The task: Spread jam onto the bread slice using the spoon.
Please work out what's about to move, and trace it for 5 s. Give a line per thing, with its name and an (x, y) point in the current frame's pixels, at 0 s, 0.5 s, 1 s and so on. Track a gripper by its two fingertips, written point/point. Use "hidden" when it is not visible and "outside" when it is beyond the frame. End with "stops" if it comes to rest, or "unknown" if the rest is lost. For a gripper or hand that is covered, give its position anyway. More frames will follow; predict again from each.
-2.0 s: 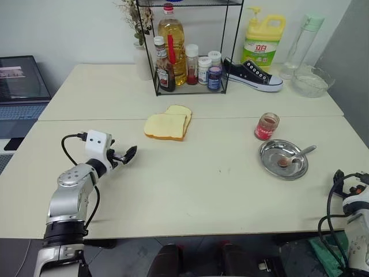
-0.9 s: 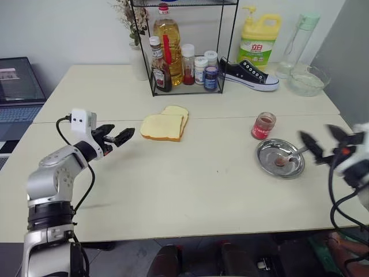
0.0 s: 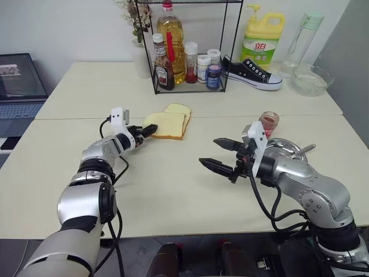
bread slice: (165, 126) (165, 124) (192, 105) (201, 183) (205, 165) (207, 167) (209, 168) (205, 168) stops
metal spoon: (296, 156) (296, 156) (296, 156) (296, 156) (298, 157) (300, 158) (303, 159) (296, 156) stops
left gripper: (157, 126)/(149, 129) (149, 122)/(148, 127) (182, 96)/(181, 98) (192, 163)/(190, 160) (201, 148)/(199, 144) (207, 147)/(203, 134) (213, 146)/(207, 119) (230, 154)/(222, 126) (237, 155)/(227, 127) (242, 153)/(231, 126) (242, 150)/(231, 122)
right gripper: (199, 159)/(213, 140) (203, 151)/(219, 134) (219, 169)/(231, 147) (225, 192)/(236, 166) (224, 193)/(234, 167) (257, 175)/(273, 160) (299, 152)/(324, 152) (306, 150)/(323, 152) (300, 141)/(309, 141) (297, 136)/(301, 136) (302, 138)/(304, 138)

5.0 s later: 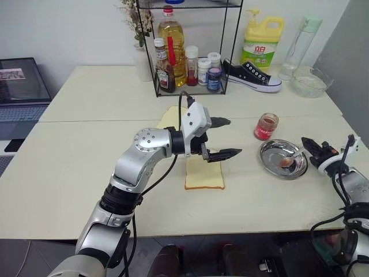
metal spoon: (295, 155) (307, 111) (285, 102) (274, 110) (269, 116) (269, 118) (277, 114) (282, 109) (291, 107) (281, 83) (248, 104)
left gripper: (242, 150)/(231, 122) (214, 138)/(202, 115) (232, 132)/(219, 107) (232, 136)/(220, 110) (231, 137)/(217, 112) (227, 136)/(214, 112) (227, 134)/(213, 111) (225, 129)/(211, 106) (225, 128)/(212, 106) (220, 140)/(208, 115) (202, 154)/(190, 131)
right gripper: (302, 138)/(304, 138) (315, 90)/(318, 89) (289, 81)/(292, 79) (276, 88)/(279, 86) (269, 94)/(273, 92) (271, 100)/(274, 98) (281, 100)/(284, 98) (289, 96)/(293, 93) (304, 96)/(308, 93) (297, 69)/(302, 66) (257, 87)/(261, 84)

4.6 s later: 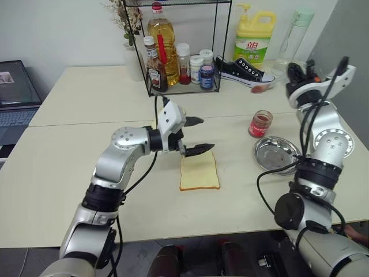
metal spoon: (273, 83) (241, 109) (210, 135) (204, 145) (209, 142) (201, 147) (196, 160) (202, 160) (205, 162) (204, 165) (209, 153)
left gripper: (215, 145)/(204, 121) (199, 156)/(187, 134) (183, 168)/(169, 147) (178, 169)/(164, 149) (180, 175)/(167, 153) (180, 188)/(170, 163) (179, 195)/(171, 169) (180, 194)/(172, 167) (181, 192)/(173, 166) stops
right gripper: (288, 66)/(293, 63) (249, 92)/(253, 89) (210, 117)/(212, 115) (201, 126)/(202, 124) (207, 123)/(208, 121) (198, 127)/(200, 125) (189, 141)/(191, 139) (194, 142)/(196, 139) (195, 145)/(198, 142) (194, 147)/(196, 145) (200, 134)/(201, 132)

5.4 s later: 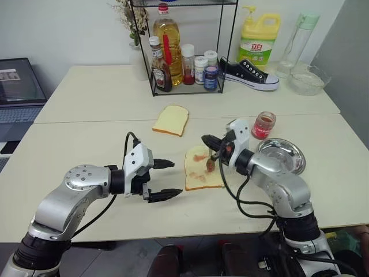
metal spoon: (210, 156) (214, 149) (216, 149) (217, 148) (202, 137) (208, 148) (204, 155) (205, 154) (210, 147) (212, 157) (214, 166)
left gripper: (183, 190)/(175, 164) (182, 190)/(174, 164) (182, 189)/(174, 163) (182, 189)/(174, 163) (182, 189)/(174, 163) (179, 194)/(171, 168) (175, 196)/(168, 170) (174, 195)/(166, 169) (174, 194)/(166, 168) (175, 195)/(167, 169) (174, 198)/(167, 171)
right gripper: (202, 138)/(204, 136) (208, 131)/(210, 129) (212, 131)/(214, 129) (216, 130)/(217, 129) (202, 121)/(204, 119) (209, 133)/(210, 131) (206, 143)/(208, 141) (209, 142)/(211, 141) (215, 138)/(217, 136) (217, 150)/(218, 148) (218, 161)/(219, 159)

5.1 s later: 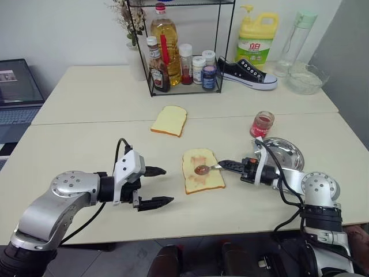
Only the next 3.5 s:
metal spoon: (214, 167) (213, 175) (227, 135) (298, 137) (300, 162) (299, 163) (296, 163) (294, 163)
left gripper: (174, 199)/(167, 172) (174, 199)/(167, 173) (172, 179)/(164, 155) (229, 160)/(224, 133) (251, 168)/(249, 141) (248, 162)/(245, 135) (231, 152)/(229, 127) (189, 140)/(184, 117)
right gripper: (218, 163)/(220, 162) (218, 171)/(220, 169) (232, 133)/(234, 130) (306, 137)/(307, 135) (308, 161)/(310, 159) (313, 163)/(315, 161) (327, 161)/(333, 155) (302, 183)/(316, 160)

